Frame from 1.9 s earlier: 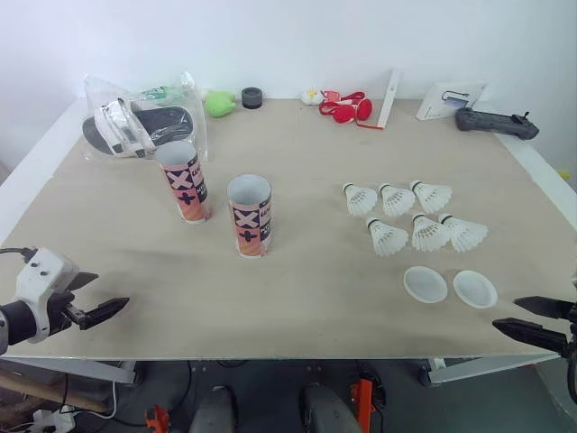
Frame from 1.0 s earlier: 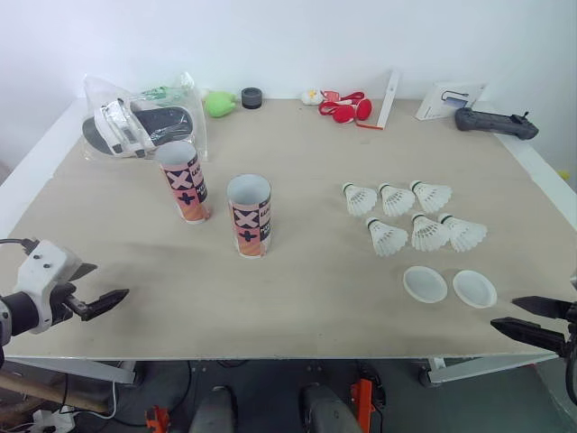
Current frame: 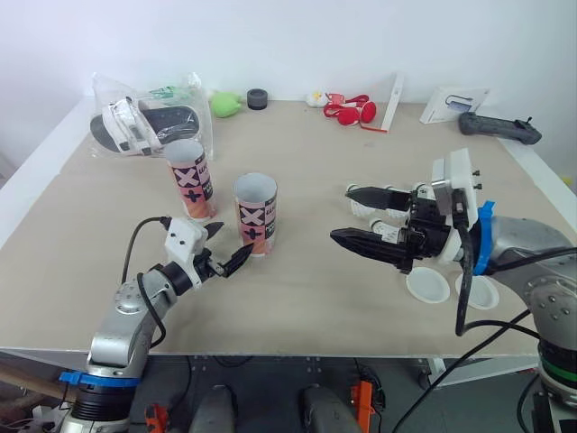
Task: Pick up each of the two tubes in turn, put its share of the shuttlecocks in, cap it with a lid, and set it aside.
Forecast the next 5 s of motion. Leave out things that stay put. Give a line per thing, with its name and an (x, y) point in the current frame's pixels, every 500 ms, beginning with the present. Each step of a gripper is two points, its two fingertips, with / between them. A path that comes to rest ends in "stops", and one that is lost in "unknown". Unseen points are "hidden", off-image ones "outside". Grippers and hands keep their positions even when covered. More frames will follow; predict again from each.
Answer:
pink patterned tube: (252, 215) (260, 213) (261, 208) (259, 207) (226, 218) (217, 246) (227, 248) (230, 248) (234, 247) stops
white shuttlecock: (387, 236) (387, 236) (387, 236) (387, 236) (387, 236) (387, 236) (387, 236) (384, 236) (344, 234) (301, 227) hidden
left gripper: (224, 223)/(254, 243) (247, 221)/(278, 242) (255, 214)/(288, 231) (252, 213)/(280, 233) (216, 226)/(232, 259) (201, 245)/(207, 284) (210, 248)/(216, 286) (213, 247)/(220, 286) (217, 247)/(224, 285) stops
right gripper: (344, 194)/(330, 235) (346, 200)/(329, 237) (343, 203)/(325, 240) (349, 207)/(330, 244) (378, 228)/(352, 259) (413, 235)/(372, 255) (394, 235)/(354, 249) (384, 232)/(350, 236) (336, 235)/(323, 240) (290, 234)/(286, 239) (272, 225)/(265, 249)

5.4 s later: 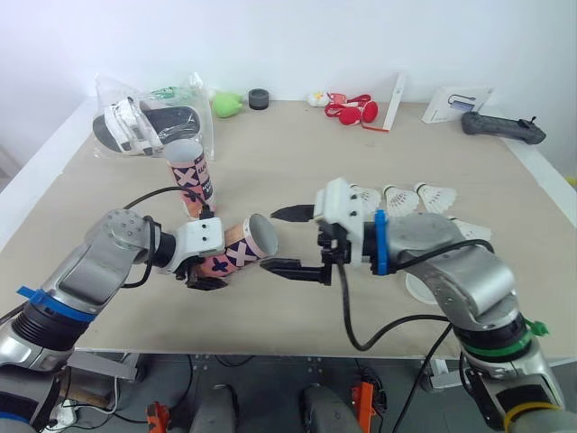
pink patterned tube: (238, 247) (240, 246) (242, 245) (243, 245) (243, 245) (244, 245) (245, 245) (247, 245) (255, 243) stops
white shuttlecock: (362, 198) (362, 198) (362, 198) (359, 198) (336, 189) (298, 197) (273, 231) hidden hidden hidden hidden
left gripper: (221, 246)/(228, 284) (223, 245)/(231, 283) (225, 244)/(233, 283) (225, 244)/(234, 283) (226, 244)/(235, 283) (227, 244)/(236, 283) (228, 244)/(237, 283) (230, 244)/(239, 282) (237, 242)/(246, 280) stops
right gripper: (270, 215)/(260, 264) (383, 214)/(350, 240) (382, 203)/(344, 217) (357, 194)/(332, 199) (327, 187)/(320, 190) (288, 203)/(283, 208) (268, 223)/(265, 245) (350, 196)/(325, 232) (415, 230)/(381, 247) (436, 235)/(398, 245) (426, 224)/(392, 232)

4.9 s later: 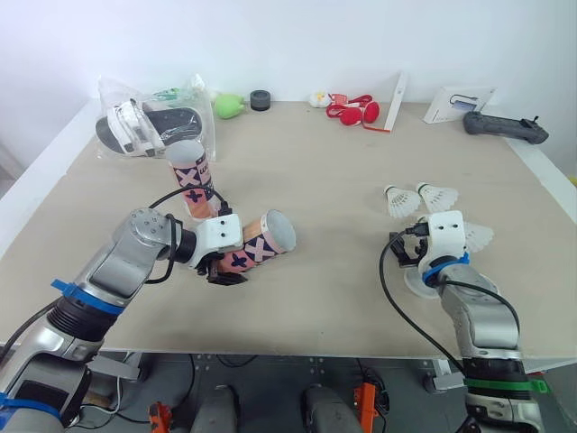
white shuttlecock: (434, 235) (432, 233) (425, 230) (422, 226) (405, 214) (308, 210) (285, 226) hidden hidden hidden (282, 226)
left gripper: (239, 242)/(248, 280) (239, 242)/(247, 280) (239, 242)/(247, 280) (239, 242)/(247, 280) (239, 242)/(249, 279) (242, 241)/(252, 279) (242, 242)/(252, 280) (242, 242)/(252, 280) (243, 242)/(254, 279) (246, 241)/(258, 279) (250, 241)/(262, 279)
right gripper: (427, 224)/(390, 233) (420, 224)/(398, 231) (417, 224)/(408, 228) (417, 226)/(409, 229) (401, 224)/(395, 227) (312, 222)/(306, 229) (295, 228)/(284, 246) (276, 234)/(273, 244) (280, 235)/(281, 241) (317, 228)/(317, 233) (355, 221)/(353, 225)

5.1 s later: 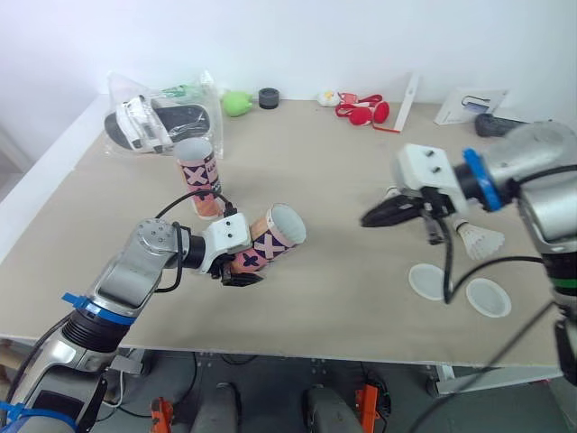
pink patterned tube: (268, 240) (292, 239) (307, 240) (307, 242) (306, 243) (306, 243) (308, 243) stops
white shuttlecock: (282, 226) (299, 223) (310, 222) (309, 224) (307, 226) (307, 226) (309, 226) hidden hidden hidden hidden
round white plastic lid: (430, 281) (426, 278) (423, 276) (422, 279) (400, 248) (348, 200) (313, 209) (313, 217) stops
left gripper: (251, 241)/(263, 279) (282, 243)/(303, 273) (301, 244)/(329, 269) (302, 245)/(329, 268) stops
right gripper: (362, 219)/(361, 224) (393, 227)/(398, 252) (410, 237)/(419, 273) (409, 253)/(415, 276) (391, 228)/(390, 234) (340, 175)/(338, 181) (304, 185)/(303, 192) (305, 195)/(306, 202) (307, 197)/(308, 205) (306, 192)/(308, 199) (305, 186)/(307, 191)

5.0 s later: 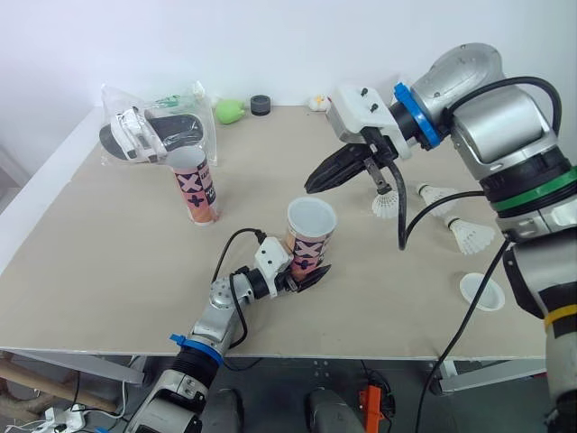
pink patterned tube: (310, 240) (310, 240) (310, 240) (310, 240) (310, 240) (305, 240) (299, 240) (291, 231) (283, 223) (317, 218) (416, 218)
round white plastic lid: (312, 216) (312, 218) (312, 219) (312, 219) (312, 219) (306, 219) (300, 218) (292, 208) (283, 198) (278, 192) hidden
left gripper: (303, 244)/(331, 264) (303, 244)/(331, 265) (304, 244)/(331, 265) (303, 244)/(332, 266) (300, 241)/(335, 270) (278, 245)/(305, 276) (256, 250)/(274, 283) (250, 245)/(270, 279) (244, 241)/(265, 275) (259, 232)/(281, 268) (305, 217)/(327, 256)
right gripper: (305, 186)/(307, 191) (302, 204)/(304, 209) (300, 218)/(303, 224) (312, 211)/(314, 220) (358, 184)/(354, 216) (337, 217)/(322, 247) (316, 251)/(289, 278) (306, 243)/(280, 267) (296, 236)/(270, 256) (326, 232)/(300, 248) (417, 233)/(389, 243)

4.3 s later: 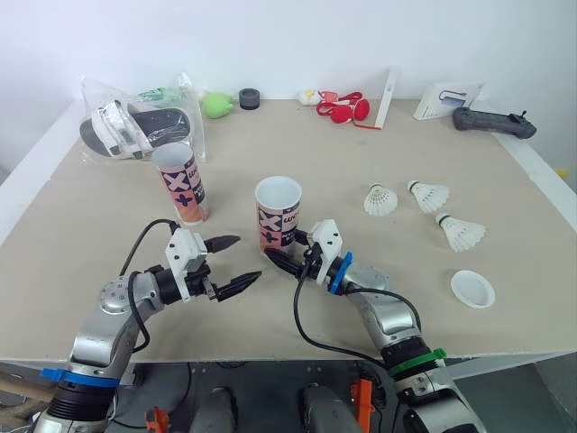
pink patterned tube: (278, 217) (376, 218) (475, 219) (553, 219) (551, 221) (548, 221) (546, 219) (554, 227) stops
round white plastic lid: (278, 192) hidden hidden hidden hidden (575, 189) (570, 187) hidden hidden hidden hidden
left gripper: (241, 238)/(262, 272) (286, 223)/(309, 261) (332, 208)/(355, 249) (368, 196)/(392, 239) (367, 196)/(391, 239) (360, 197)/(384, 238) (314, 202)/(342, 234) (210, 205)/(248, 217) (175, 207)/(217, 207) (181, 199)/(222, 198) (185, 193)/(224, 191)
right gripper: (289, 232)/(264, 250) (380, 233)/(353, 245) (471, 234)/(442, 240) (545, 236)/(513, 237) (554, 245)/(515, 242) (550, 245)/(507, 241) (476, 215)/(440, 227) (340, 201)/(323, 239) (309, 204)/(295, 243) (305, 202)/(290, 242) (308, 200)/(291, 239)

